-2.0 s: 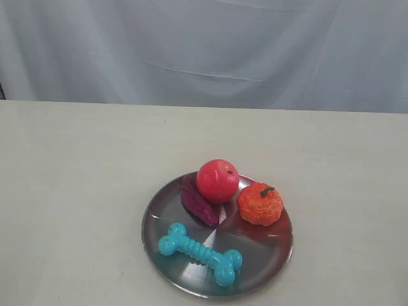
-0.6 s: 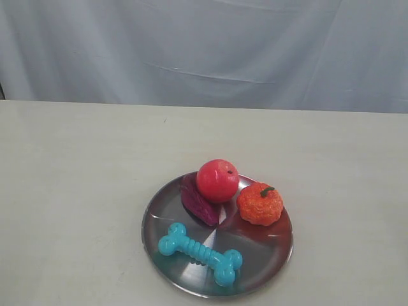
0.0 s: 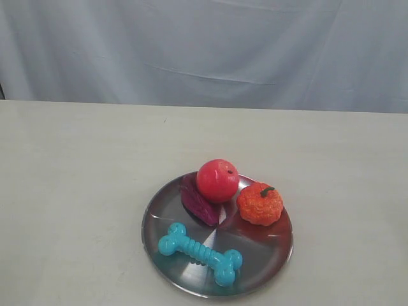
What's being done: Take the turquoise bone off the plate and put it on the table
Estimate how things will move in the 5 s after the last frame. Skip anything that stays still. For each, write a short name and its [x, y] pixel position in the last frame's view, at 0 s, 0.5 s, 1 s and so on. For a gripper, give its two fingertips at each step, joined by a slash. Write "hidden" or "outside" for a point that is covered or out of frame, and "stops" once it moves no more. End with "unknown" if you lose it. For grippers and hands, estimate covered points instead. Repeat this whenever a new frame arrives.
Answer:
robot's right gripper: outside outside outside outside [352, 16]/[352, 16] [276, 125]/[276, 125] [200, 218]/[211, 197] [185, 254]/[200, 227] [181, 255]/[197, 229] [181, 257]/[197, 230] [187, 266]/[199, 245]

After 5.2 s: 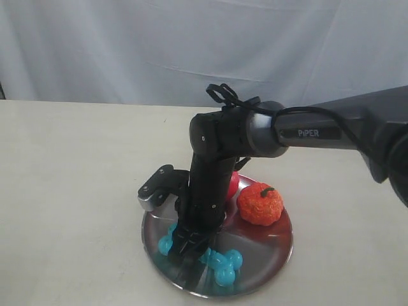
turquoise toy bone: [200, 254] [199, 252] [230, 165] [262, 77] [352, 72] [360, 154] [338, 205] [326, 226] [325, 232] stops
robot's right gripper: [187, 266]/[199, 245] [188, 260]/[197, 246] [184, 202]/[195, 187] [221, 95]/[240, 84] [351, 62]/[373, 60] [343, 155]/[362, 153] [322, 205]/[339, 204] [313, 227]/[330, 226] [313, 229]/[329, 228] [309, 214]/[334, 213] [330, 133]/[349, 132]

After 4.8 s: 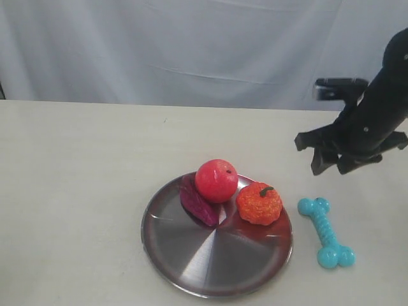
robot's right gripper: [315, 169]/[342, 168] [364, 90]/[364, 90] outside outside outside outside outside outside outside outside outside

